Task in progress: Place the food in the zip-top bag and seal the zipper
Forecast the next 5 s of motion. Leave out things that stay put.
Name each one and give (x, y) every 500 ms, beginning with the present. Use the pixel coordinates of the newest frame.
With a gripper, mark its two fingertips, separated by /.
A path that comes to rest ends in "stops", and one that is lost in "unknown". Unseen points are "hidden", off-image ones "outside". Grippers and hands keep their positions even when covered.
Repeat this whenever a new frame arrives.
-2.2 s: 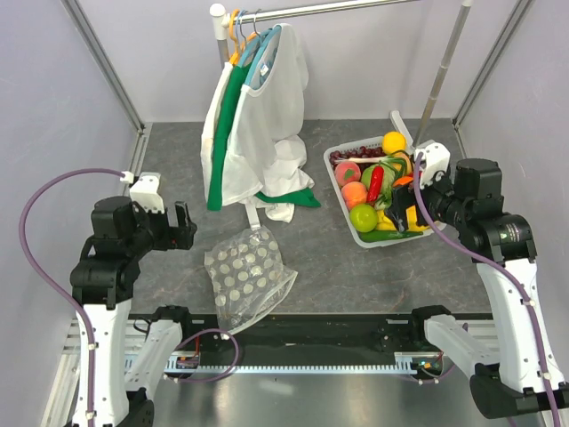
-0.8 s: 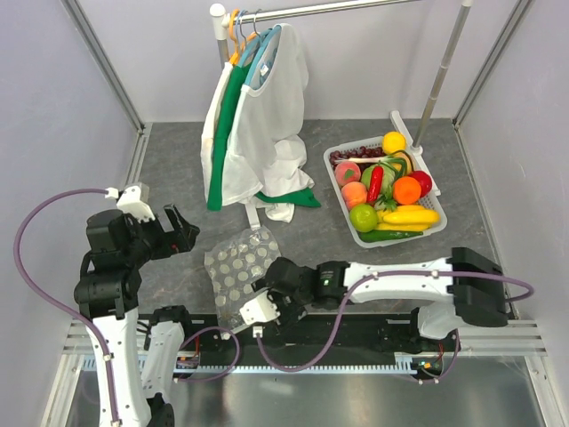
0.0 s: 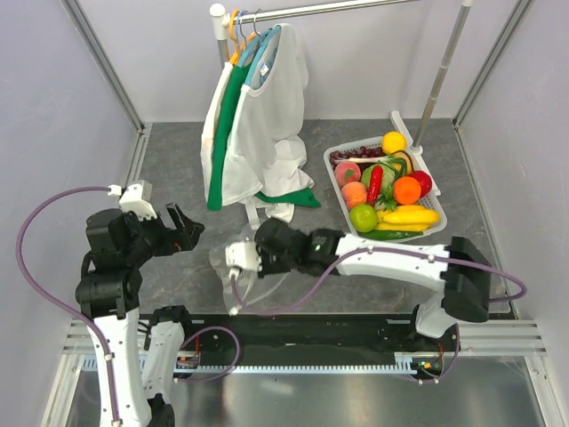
clear polka-dot zip-top bag: (249, 267) (275, 243) (269, 251) (269, 254) (272, 257) (272, 257) (278, 249) (286, 245) (287, 234) (293, 229) (285, 233)
robot's left gripper: (173, 228)/(201, 224) (188, 208)/(211, 211) (208, 216)/(223, 234) (252, 236)/(256, 247) (292, 248)/(298, 260) (285, 247)/(295, 260) (287, 250)/(287, 250) (297, 240)/(297, 240) (272, 224)/(272, 224) (264, 234)/(264, 234) (266, 241)/(266, 241)
robot's right gripper: (266, 258)/(266, 258) (298, 248)/(298, 248) (293, 240)/(293, 240) (286, 244)/(286, 244) (290, 242)/(290, 242) (286, 241)/(286, 241) (299, 250)/(297, 219) (299, 270)/(292, 242) (322, 259)/(322, 259) (329, 251)/(329, 251) (323, 256)/(317, 225)

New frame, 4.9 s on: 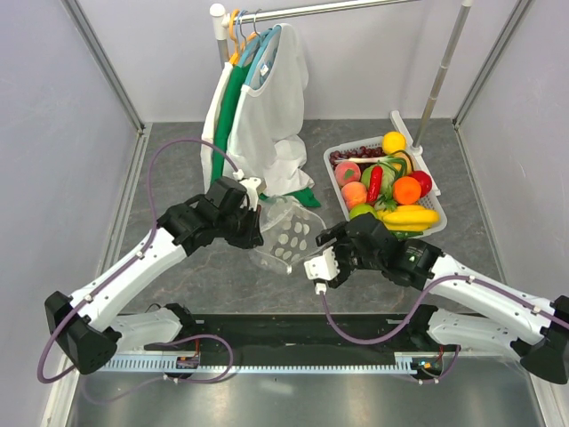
green apple: (364, 217) hidden (364, 217) (364, 217) hidden hidden (345, 189) hidden hidden (288, 222) (277, 226)
red chili pepper: (375, 185) (375, 185) (375, 185) (375, 185) hidden hidden (370, 201) stops
robot's left gripper: (263, 242)/(263, 242) (270, 225)/(270, 225) (278, 217)/(278, 217) (279, 221)/(279, 221) (278, 221)/(278, 221) (278, 222)/(278, 222) (278, 222)/(278, 222) (281, 221)/(281, 221) (288, 221)/(288, 221) (290, 214)/(290, 214) (291, 211)/(291, 211)
robot's right gripper: (328, 259)/(321, 234) (329, 225)/(340, 190) (356, 209)/(373, 184) (366, 232)/(368, 201) (365, 233)/(357, 204) (365, 231)/(357, 206) (357, 217)/(352, 191) (312, 213)/(312, 182) (302, 235)/(303, 209) (308, 234)/(312, 201) (325, 253)/(321, 225)

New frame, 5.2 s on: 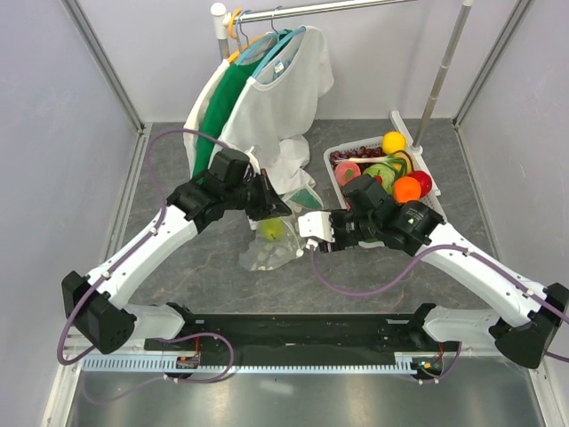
green apple: (272, 228) (283, 232) stops
orange: (406, 191) hidden hidden (406, 191) (405, 191) (402, 192) (404, 192) (402, 192) (396, 180) (362, 179) (300, 211)
red chili pepper: (370, 201) (370, 201) (370, 201) (370, 201) (370, 201) (369, 201) (369, 201) (369, 201) (367, 206) (365, 214) (365, 214)
robot's right gripper: (324, 241)/(322, 226) (358, 230)/(361, 209) (397, 197)/(417, 178) (399, 192)/(419, 180) (397, 195)/(415, 184) (402, 190)/(413, 184) (392, 196)/(412, 182) (390, 201)/(409, 187) (392, 187)/(410, 175) (333, 182)/(346, 167) (298, 221)/(308, 204)

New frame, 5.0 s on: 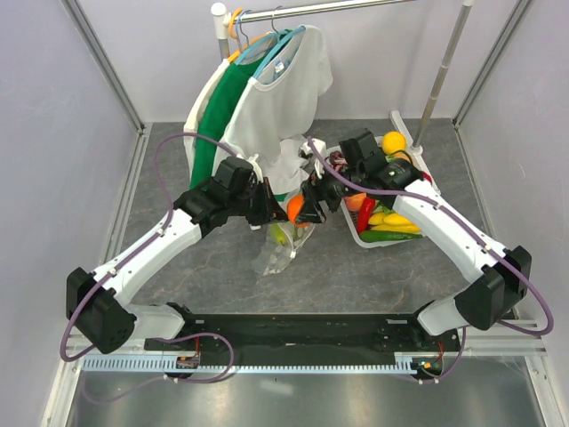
orange: (300, 210) (294, 234) (295, 234) (295, 235) (295, 235) (295, 235) (295, 235) (295, 235) (295, 235) (296, 236) (299, 239)
red chili pepper: (365, 214) (365, 214) (365, 215) (365, 216) (365, 215) (365, 214) (365, 214) (365, 212) (363, 200) (341, 183) (309, 202)
robot's right gripper: (297, 218)/(307, 201) (318, 200)/(334, 180) (362, 201)/(379, 185) (364, 204)/(377, 197) (368, 202)/(376, 199) (367, 199)/(375, 198) (365, 203)/(374, 201) (367, 203)/(372, 202) (371, 187)/(376, 185) (361, 160)/(364, 158) (315, 196)/(317, 191)

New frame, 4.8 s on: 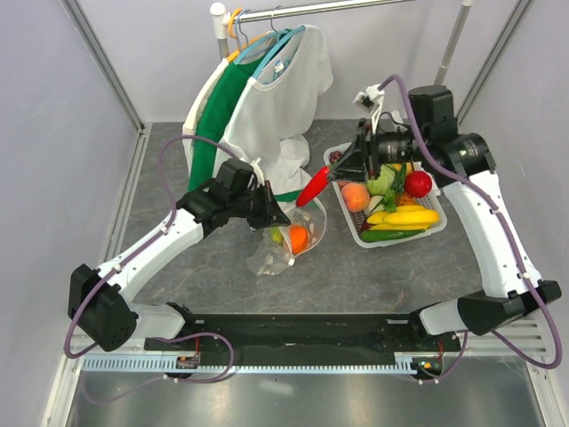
red chili pepper: (314, 186) (304, 217) (293, 244) (283, 258) (283, 259) (283, 259) (283, 259) (283, 259) (283, 259) (281, 260) (269, 265)
orange-pink peach: (356, 197) (356, 197) hidden (356, 197) (356, 197) (356, 197) (356, 197) (362, 192) (352, 185) (316, 218) (304, 246)
robot's right gripper: (329, 174)/(331, 169) (313, 207)/(315, 203) (302, 223)/(303, 222) (323, 190)/(338, 176) (358, 192)/(379, 180) (345, 199)/(367, 188) (343, 199)/(365, 191) (349, 196)/(368, 189) (344, 178)/(360, 170) (305, 219)/(314, 205) (322, 197)/(338, 182)

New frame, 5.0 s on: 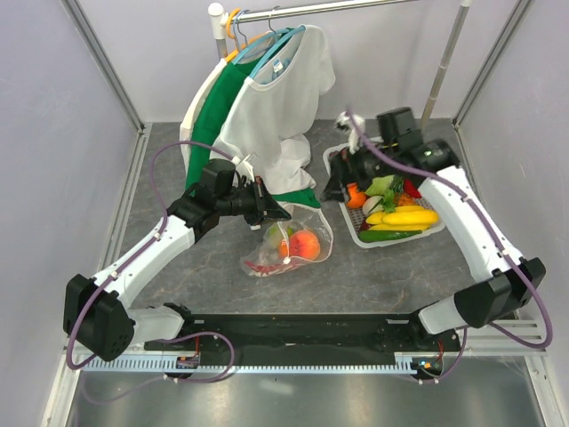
red chili pepper: (269, 265) (269, 265) (269, 265) (269, 265) (269, 265) (269, 265) (269, 265) (265, 259) stops
round red fruit: (417, 184) (417, 184) (417, 184) (417, 184) (418, 176) (357, 184) (310, 224) (289, 238) (278, 243) (271, 247) (270, 252)
robot's right gripper: (322, 197)/(338, 182) (412, 185)/(436, 178) (411, 188)/(436, 180) (409, 188)/(428, 182) (413, 182)/(433, 175) (355, 183)/(367, 174) (310, 236)/(317, 223) (288, 249)/(294, 233) (284, 250)/(292, 227) (325, 232)/(340, 216) (325, 251)/(329, 248)

